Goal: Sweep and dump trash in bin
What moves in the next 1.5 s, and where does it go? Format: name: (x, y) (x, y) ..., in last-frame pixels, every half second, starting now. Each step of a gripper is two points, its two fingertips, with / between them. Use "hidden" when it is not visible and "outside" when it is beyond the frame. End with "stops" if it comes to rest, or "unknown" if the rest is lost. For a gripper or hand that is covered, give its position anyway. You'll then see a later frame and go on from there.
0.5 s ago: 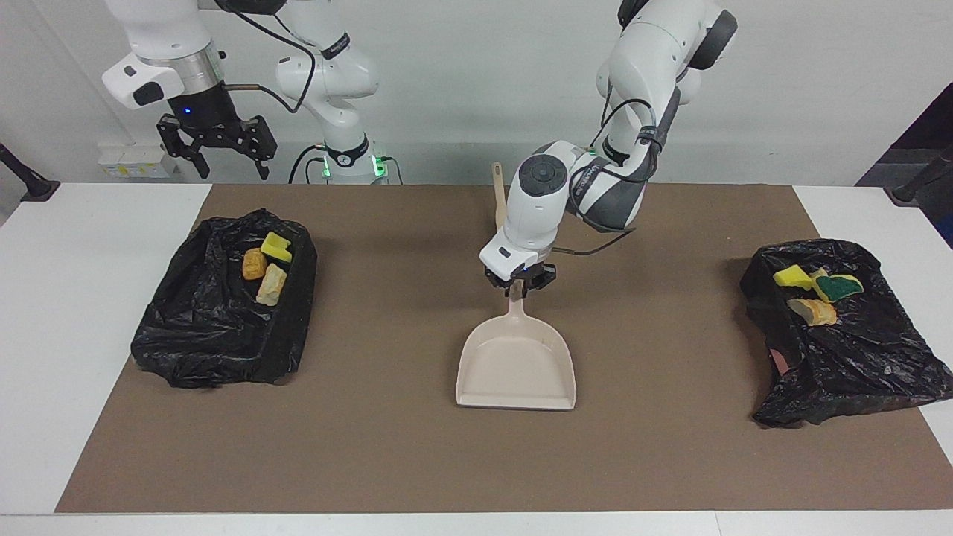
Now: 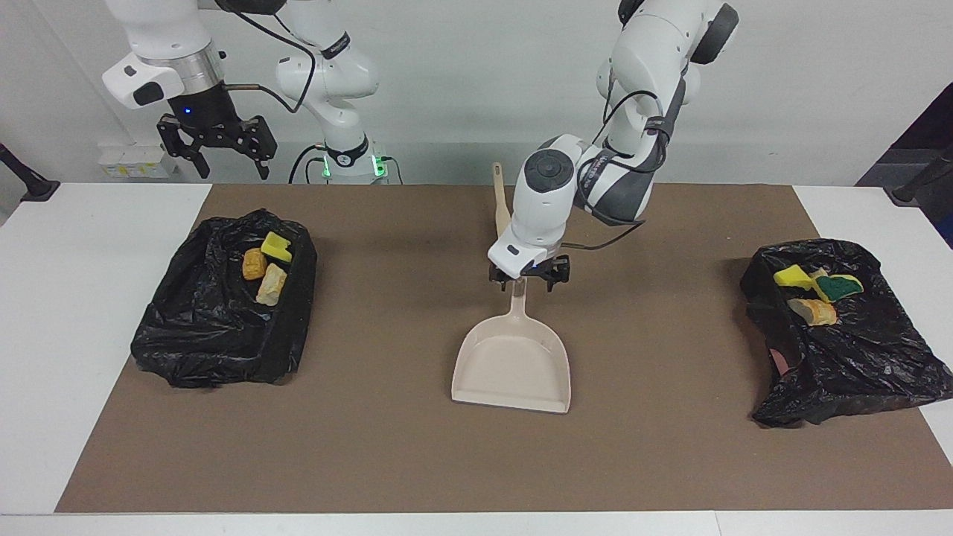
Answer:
robot's left gripper: (507, 288)/(549, 289) (611, 264)/(659, 264) (707, 190)/(760, 192) (742, 166)/(799, 170)

